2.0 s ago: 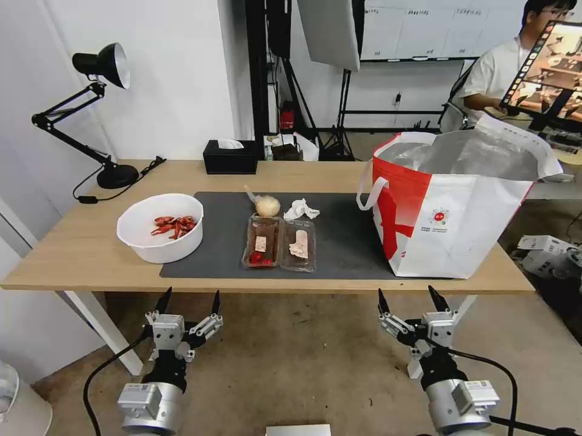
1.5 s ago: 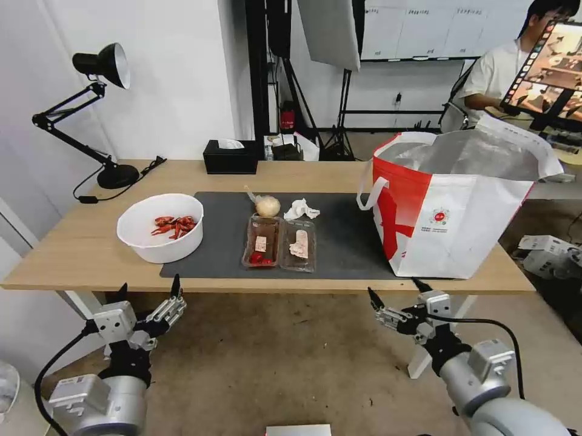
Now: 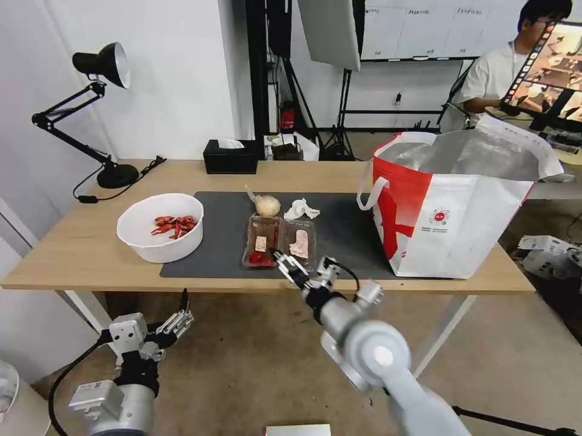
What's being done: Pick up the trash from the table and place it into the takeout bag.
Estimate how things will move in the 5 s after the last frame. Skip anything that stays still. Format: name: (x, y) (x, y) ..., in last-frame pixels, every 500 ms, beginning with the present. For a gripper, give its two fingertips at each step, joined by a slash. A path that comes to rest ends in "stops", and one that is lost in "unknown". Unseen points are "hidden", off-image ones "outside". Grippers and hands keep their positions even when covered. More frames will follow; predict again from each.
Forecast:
clear plastic clamshell box: (279, 243) (279, 243) (279, 243) (279, 243) (280, 243) (279, 242) (270, 236) (262, 237) stops
robot's left gripper: (134, 301)/(185, 291) (130, 305)/(182, 294) (131, 307)/(182, 297) (133, 309)/(184, 300) (135, 311)/(185, 302) (134, 312)/(185, 302) (134, 312)/(184, 302) (132, 311)/(182, 300) (132, 307)/(181, 296) (143, 302)/(186, 287) (183, 287)/(210, 267)
robot's right gripper: (289, 273)/(270, 249) (279, 273)/(260, 247) (285, 275)/(267, 248) (282, 276)/(265, 248) (289, 273)/(272, 244) (299, 269)/(283, 240) (300, 232)/(277, 211) (255, 238)/(230, 216) (271, 213)/(241, 204) (256, 199)/(244, 205) (246, 212)/(246, 212)

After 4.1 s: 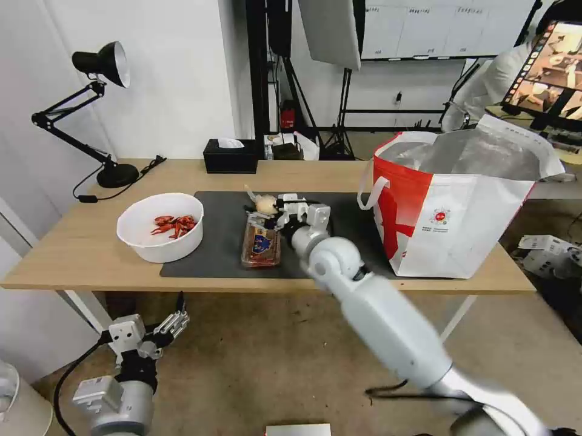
clear plastic clamshell box: (262, 241) (262, 242) (261, 242) (262, 242) (263, 242) (263, 242) (263, 242) (263, 242) (263, 241) (258, 230) (252, 217)
robot's left gripper: (133, 303)/(182, 292) (147, 300)/(188, 284) (192, 284)/(216, 263) (206, 274)/(226, 252) (217, 266)/(235, 243) (226, 258)/(245, 236) (234, 257)/(253, 236) (242, 255)/(262, 234) (246, 253)/(261, 239) (249, 250)/(251, 248) (249, 243)/(249, 243)
robot's right gripper: (275, 203)/(246, 207) (249, 198)/(240, 204) (248, 214)/(248, 214) (256, 218)/(256, 218) (263, 223)/(263, 224) (261, 224)/(261, 224) (261, 223)/(261, 223) (264, 223)/(264, 223) (264, 225)/(263, 225) (264, 224)/(264, 224) (276, 205)/(274, 205)

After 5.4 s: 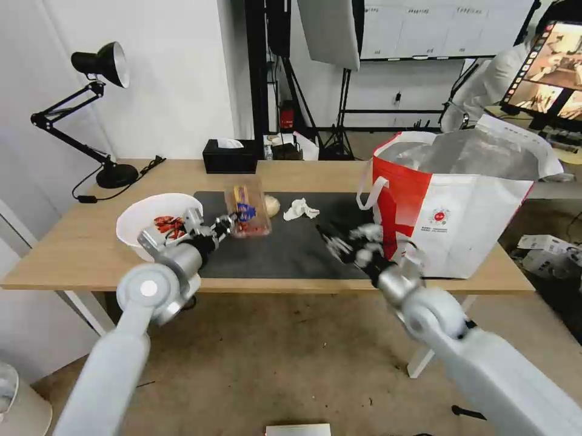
clear plastic clamshell box: (247, 207) (316, 174) (384, 140) (452, 107) hidden hidden hidden hidden hidden hidden hidden
robot's left gripper: (240, 211)/(240, 210) (286, 132)/(287, 132) (409, 97)/(410, 97) (429, 112)/(437, 115) (418, 105)/(455, 115) (306, 145)/(348, 153) (223, 219)/(264, 229) (196, 273)/(237, 281) (199, 275)/(240, 282) (200, 275)/(241, 282) (195, 272)/(236, 280)
robot's right gripper: (336, 224)/(320, 230) (370, 255)/(335, 266) (358, 272)/(323, 281) (359, 276)/(323, 285) (361, 276)/(325, 285) (381, 274)/(342, 280) (396, 263)/(355, 273) (413, 276)/(371, 285) (402, 287)/(361, 295) (383, 278)/(344, 288) (335, 223)/(302, 236)

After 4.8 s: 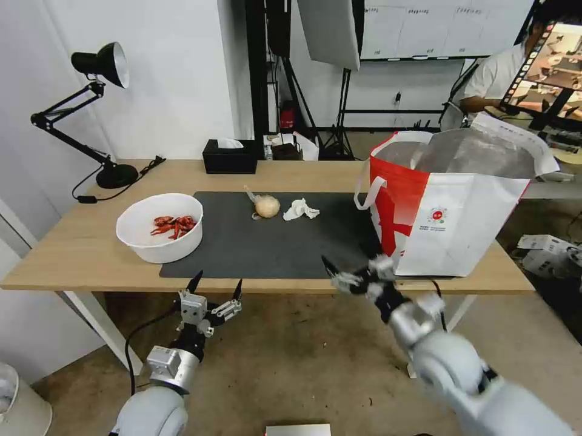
crumpled white tissue: (300, 210) (300, 210) (300, 210) (300, 208) (300, 207) (314, 173) (403, 140) (422, 152) hidden hidden hidden
robot's left gripper: (200, 273)/(241, 281) (192, 273)/(233, 280) (190, 275)/(231, 281) (191, 278)/(232, 283) (193, 278)/(234, 284) (192, 277)/(233, 283) (198, 275)/(240, 282) (199, 276)/(241, 282) (200, 273)/(242, 280) (189, 275)/(233, 280) (186, 287)/(229, 292)
robot's right gripper: (358, 243)/(323, 257) (325, 196)/(293, 204) (323, 201)/(293, 206) (312, 205)/(291, 208) (308, 204)/(303, 204) (314, 168)/(313, 168) (430, 123)/(429, 123) (445, 130)/(430, 129) (438, 132)/(399, 133) (377, 203)/(337, 213) (389, 278)/(349, 286)

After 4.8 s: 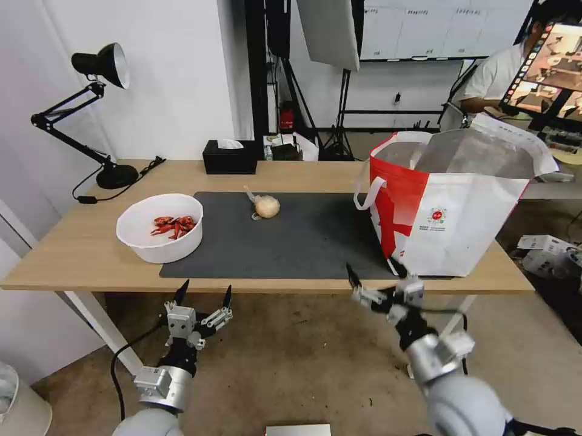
pale onion with stem: (266, 205) (266, 205) (266, 205) (266, 205) (266, 205) (266, 205) (266, 205) (265, 204) (293, 171) (327, 130) (381, 146)
robot's right gripper: (388, 251)/(348, 261) (387, 285)/(347, 292) (385, 287)/(345, 295) (351, 231)/(316, 240) (298, 193)/(267, 199) (277, 189)/(248, 195) (275, 196)/(252, 204) (268, 204)/(259, 207) (273, 196)/(272, 197) (335, 119)/(333, 120) (427, 137)/(425, 138)

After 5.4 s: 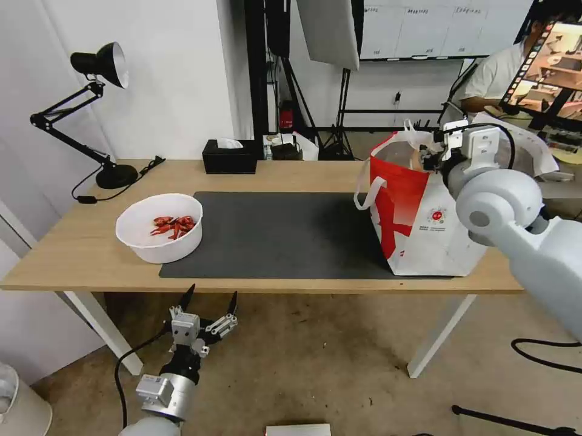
robot's left gripper: (192, 287)/(236, 293) (193, 285)/(237, 291) (193, 281)/(238, 287) (178, 289)/(226, 293) (180, 297)/(226, 301) (181, 298)/(227, 302) (172, 286)/(218, 289) (101, 235)/(148, 226) (90, 240)/(130, 223) (113, 246)/(145, 225) (123, 243)/(139, 232)
robot's right gripper: (445, 142)/(421, 146) (454, 146)/(408, 157) (413, 131)/(369, 137) (383, 236)/(344, 248) (391, 275)/(352, 282) (389, 284)/(350, 291) stops

